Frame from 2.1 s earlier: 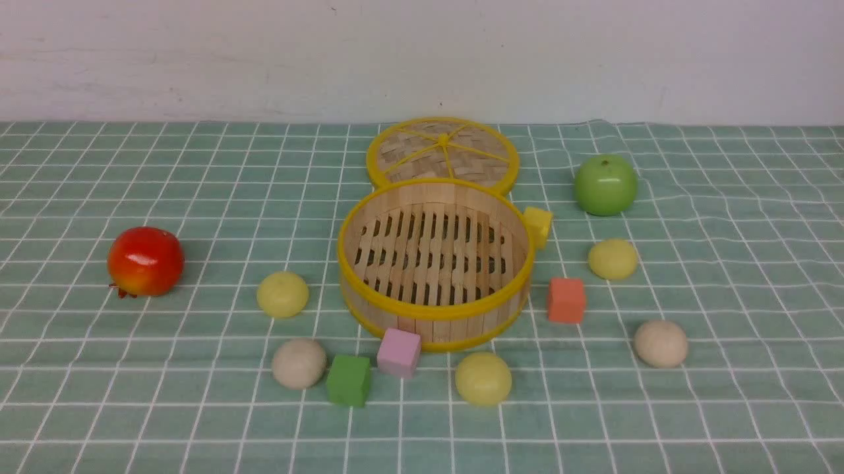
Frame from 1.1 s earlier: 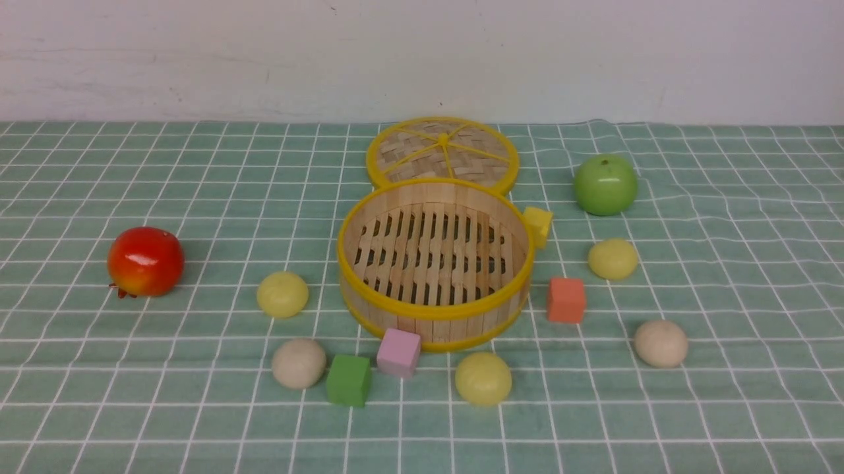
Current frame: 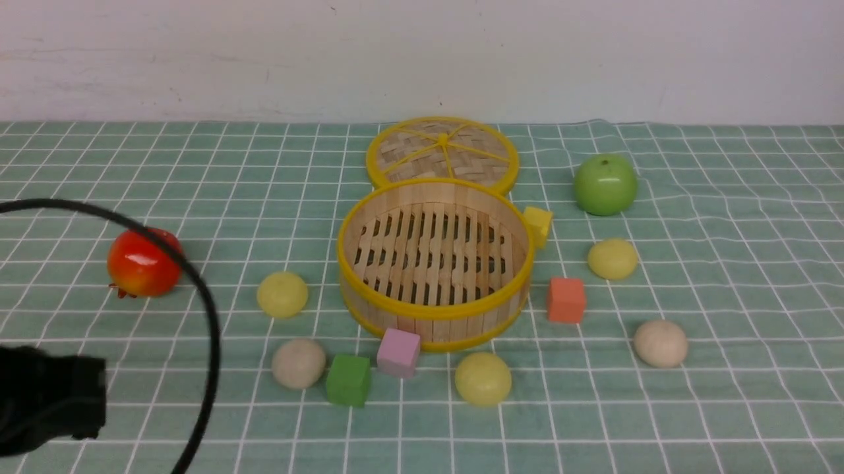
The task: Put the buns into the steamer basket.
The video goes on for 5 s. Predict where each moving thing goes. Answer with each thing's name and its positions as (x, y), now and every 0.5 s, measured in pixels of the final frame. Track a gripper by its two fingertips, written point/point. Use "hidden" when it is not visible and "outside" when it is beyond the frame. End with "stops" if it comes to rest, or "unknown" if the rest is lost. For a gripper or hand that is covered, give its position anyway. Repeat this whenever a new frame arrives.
white bun: (299, 363) (299, 363) (299, 363) (298, 366) (289, 365) (388, 295) (407, 286) stops
yellow bun: (282, 295) (282, 295) hidden hidden hidden (282, 295) (282, 295) (282, 295) (282, 295) (297, 272) (338, 225)
robot's left gripper: (79, 395)/(79, 395) (290, 367)/(290, 367) (285, 329)/(298, 329) (287, 343)/(312, 345) (294, 344)/(295, 344) (413, 239)/(414, 239) (386, 260)/(415, 262) (268, 250)/(291, 251) (271, 277)/(293, 280) (280, 288)/(288, 289) (365, 196)/(365, 196)

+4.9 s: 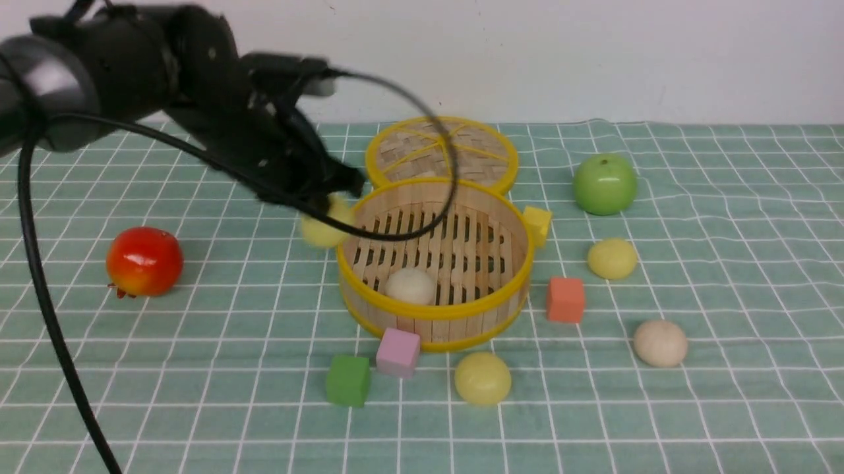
yellow bun: (326, 222) (388, 236) (374, 245) (374, 245) (374, 245) hidden (375, 245) (378, 243) (375, 238) (377, 241) (378, 245)
yellow bun: (483, 379) (483, 379) (483, 379) (483, 379) (483, 379) (481, 383) (471, 349) (444, 217) (403, 214) stops
robot's left gripper: (325, 203)/(325, 203) (388, 218)/(390, 218) (366, 184)/(401, 188) (481, 357)/(502, 367) (494, 343)/(518, 354) (486, 356)/(509, 368) (501, 328)/(502, 328) (448, 192)/(448, 192) (395, 196)/(407, 198) (415, 128)/(429, 128) (403, 159)/(403, 159)

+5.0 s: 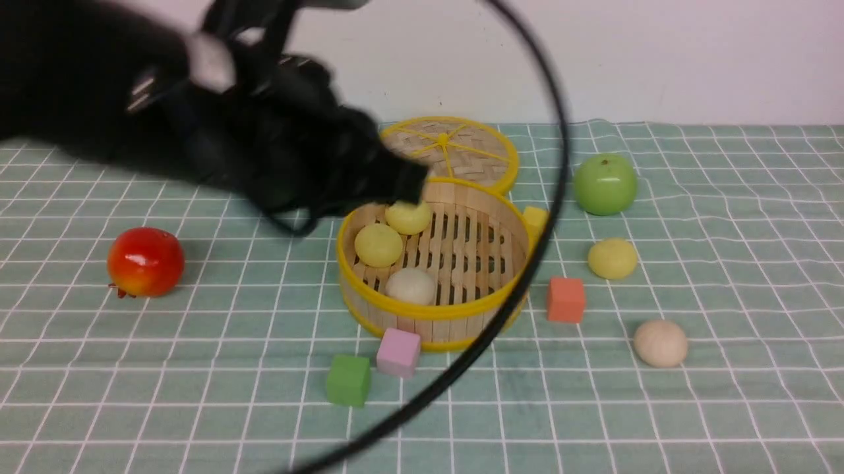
white bun: (661, 344) (661, 344) (661, 344) (661, 344) (661, 344) (661, 344) (637, 320) (527, 224) (457, 226) stops
robot's left gripper: (403, 159)/(403, 159) (202, 317)/(202, 317) (142, 432)/(142, 432) (146, 443)/(146, 443) stops
robot's right gripper: outside outside outside (802, 399)/(813, 398) (662, 319)/(681, 317) (648, 327)/(675, 324) (658, 328)/(660, 328) (513, 199)/(515, 199) (453, 222)/(461, 219) (527, 157)/(568, 138) (597, 236)/(626, 231)

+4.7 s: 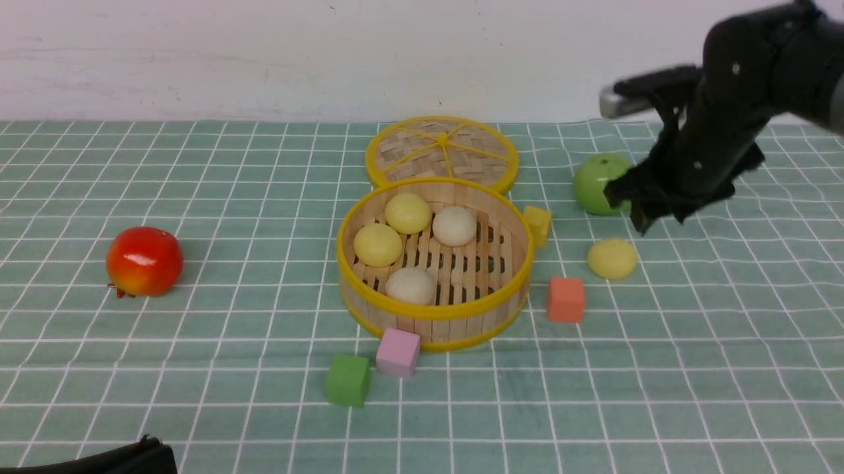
yellow bun: (613, 258) (614, 259) (615, 259) (549, 248) (476, 245) (466, 259) stops
robot's right gripper: (633, 222)/(669, 212) (592, 235)/(620, 230) (595, 253)/(613, 249) (584, 204)/(586, 204) (461, 241)/(467, 239) (474, 222)/(509, 210) (722, 257)/(723, 257) (820, 255)/(820, 255) outside outside outside

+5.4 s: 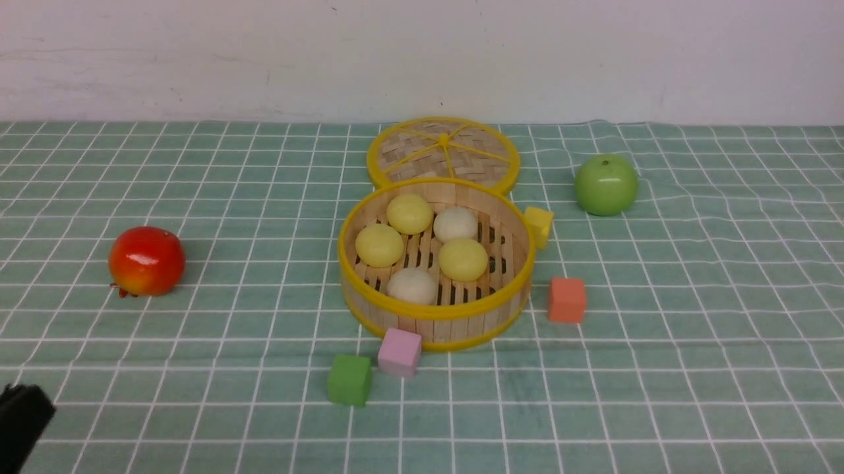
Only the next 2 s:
robot's left gripper: (18, 383)/(27, 384) outside stops

